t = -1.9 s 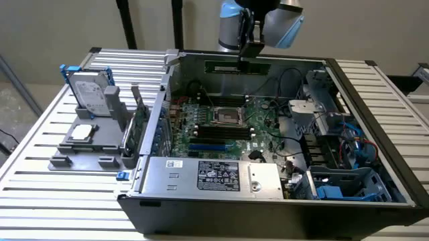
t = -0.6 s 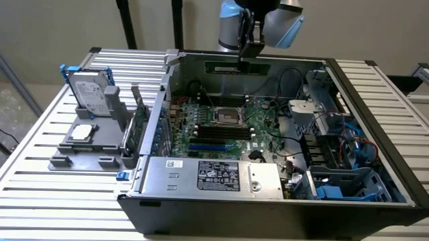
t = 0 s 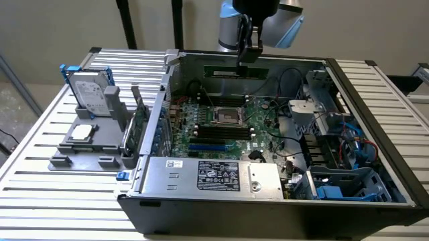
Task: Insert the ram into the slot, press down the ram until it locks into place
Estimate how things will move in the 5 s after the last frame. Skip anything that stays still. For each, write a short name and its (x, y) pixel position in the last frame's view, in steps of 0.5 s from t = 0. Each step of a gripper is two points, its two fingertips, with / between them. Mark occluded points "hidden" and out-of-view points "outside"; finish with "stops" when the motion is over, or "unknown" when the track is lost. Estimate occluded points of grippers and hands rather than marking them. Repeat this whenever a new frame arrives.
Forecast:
green RAM stick: (236, 72) (235, 76) (233, 80) (231, 83) (230, 87) (230, 90) (230, 95) (230, 99) (230, 104) (230, 107) (230, 110)
black robot gripper: (242, 75)/(242, 72) (241, 78)/(241, 75) (238, 82)/(238, 78) (237, 85)/(237, 82) (236, 89)/(236, 85) (235, 92)/(235, 89) (236, 97)/(236, 94) (236, 101)/(236, 98) (236, 106)/(236, 102) (236, 109)/(236, 106) (235, 112)/(235, 109)

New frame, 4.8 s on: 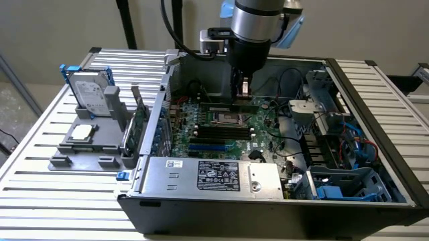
green RAM stick: (230, 109) (229, 112) (229, 114) (229, 117) (228, 120) (228, 122) (227, 125) (226, 125) stops
black robot gripper: (235, 111)/(235, 108) (235, 114)/(235, 110) (234, 116)/(234, 113) (233, 119)/(233, 116) (233, 122)/(233, 118) (232, 124)/(232, 121) (232, 126)/(232, 123) (231, 126)/(231, 123) stops

